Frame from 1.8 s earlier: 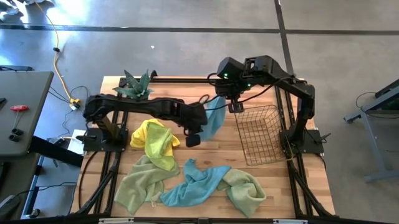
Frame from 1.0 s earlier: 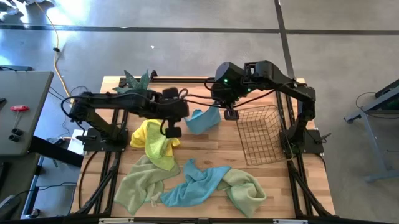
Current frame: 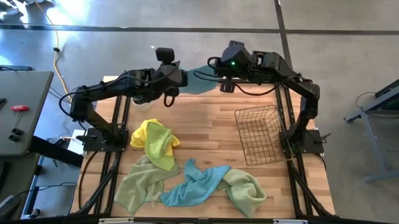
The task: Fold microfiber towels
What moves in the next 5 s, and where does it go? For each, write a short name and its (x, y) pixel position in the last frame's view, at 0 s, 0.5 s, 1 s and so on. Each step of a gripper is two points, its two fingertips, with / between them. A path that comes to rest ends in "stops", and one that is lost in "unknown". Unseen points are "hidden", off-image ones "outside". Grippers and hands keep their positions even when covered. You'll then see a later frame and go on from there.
blue microfiber towel: (199, 81) (201, 90) (207, 89) (204, 81) (200, 73) (197, 86) (194, 105) (194, 113) (195, 113) (195, 111) (195, 109)
robot's left gripper: (177, 61)/(177, 61) (180, 64)/(180, 64) (185, 67)/(185, 67) (182, 59)/(182, 59) (179, 48)/(179, 48) (183, 106)/(183, 106) (182, 128)/(182, 128) (181, 131)/(181, 131) (185, 116)/(185, 116) (186, 103)/(186, 103) (186, 94)/(186, 94)
robot's right gripper: (220, 65)/(220, 65) (222, 65)/(222, 65) (224, 58)/(224, 58) (224, 51)/(224, 51) (222, 43)/(222, 43) (220, 85)/(220, 85) (212, 106)/(212, 106) (214, 121)/(214, 121) (216, 110)/(216, 110) (218, 101)/(218, 101) (217, 98)/(217, 98)

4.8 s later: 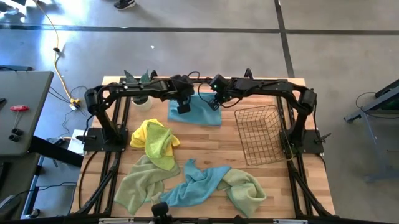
robot's left gripper: (186, 96)/(186, 96) (185, 97)/(185, 97) (185, 96)/(185, 96) (185, 95)/(185, 96) (186, 93)/(186, 93) (186, 92)/(186, 93) (185, 89)/(185, 90) (183, 81)/(184, 86) (176, 96)/(178, 102) (163, 105)/(164, 109) (174, 103)/(176, 107)
robot's right gripper: (217, 98)/(217, 98) (220, 96)/(220, 96) (220, 92)/(220, 92) (219, 92)/(223, 88) (213, 98)/(217, 95) (215, 102)/(219, 99) stops

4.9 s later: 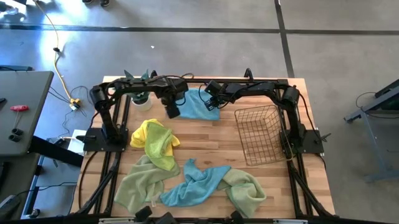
robot's left gripper: (169, 104)/(171, 108) (171, 98)/(174, 100) (170, 95)/(174, 97) (169, 96)/(173, 98) (171, 99)/(174, 101) (169, 102)/(170, 102) (169, 108)/(169, 108) (169, 106)/(171, 108) (169, 101)/(173, 105) (180, 108)/(182, 112) (177, 115)/(179, 119)
robot's right gripper: (215, 103)/(219, 101) (215, 104)/(219, 102) (214, 104)/(218, 101) (214, 104)/(218, 101) (213, 103)/(217, 101) (213, 103)/(217, 101) (212, 103)/(216, 100) (213, 101)/(217, 99) (210, 109)/(213, 106) (218, 111)/(221, 108) (220, 107)/(223, 104)

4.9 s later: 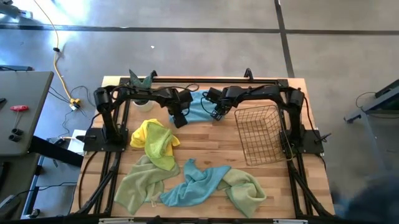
blue microfiber towel: (195, 106) (196, 106) (196, 106) (196, 106) (196, 106) (196, 106) (196, 106) (203, 105) (213, 102) (213, 101) (206, 101)
robot's left gripper: (177, 114)/(179, 118) (182, 111)/(183, 116) (185, 108)/(186, 113) stops
robot's right gripper: (220, 109)/(223, 105) (215, 112)/(220, 110) (220, 100)/(225, 99) (217, 97)/(222, 97) (216, 101)/(223, 100) (213, 105)/(219, 103) (214, 104)/(217, 103) (221, 100)/(221, 100) (234, 94)/(234, 94) (223, 95)/(223, 95) (209, 96)/(209, 96)

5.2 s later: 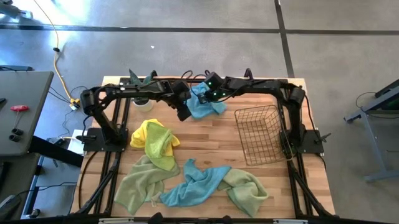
robot's left gripper: (185, 106)/(187, 110) (181, 95)/(184, 99) (179, 94)/(182, 98) (179, 94)/(182, 98) (179, 93)/(182, 98) (187, 100)/(189, 104) (190, 108)/(193, 111) (192, 113)/(195, 116) (193, 111)/(195, 115) (193, 106)/(196, 110) (187, 88)/(190, 93)
robot's right gripper: (205, 99)/(205, 99) (193, 100)/(193, 100) (191, 98)/(191, 98) (188, 99)/(191, 98) (192, 96)/(196, 95) (207, 91)/(212, 89) (207, 98)/(213, 96) (204, 103)/(209, 101) (202, 107)/(206, 105) (206, 104)/(206, 104) (211, 91)/(211, 91)

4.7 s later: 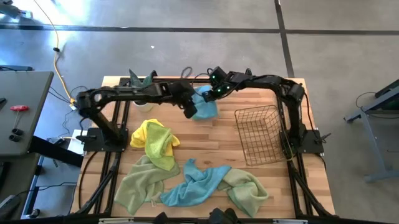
blue microfiber towel: (202, 103) (218, 95) (248, 117) (260, 128) (256, 133) (257, 136) (259, 139) (262, 137) stops
robot's left gripper: (192, 99)/(195, 103) (184, 83)/(187, 87) (183, 79)/(186, 84) (186, 81)/(189, 85) (190, 85)/(193, 89) (190, 84)/(193, 89) (190, 84)/(193, 88) (190, 84)/(193, 88) (190, 84)/(193, 88) (191, 100)/(194, 104) (168, 128)/(172, 132)
robot's right gripper: (208, 99)/(208, 99) (219, 90)/(219, 90) (248, 108)/(248, 108) (260, 121)/(260, 121) (251, 132)/(251, 132) (259, 136)/(259, 136) (262, 133)/(262, 133) (268, 132)/(268, 132) (266, 126)/(272, 124) (241, 108)/(246, 104) (231, 102)/(236, 98)

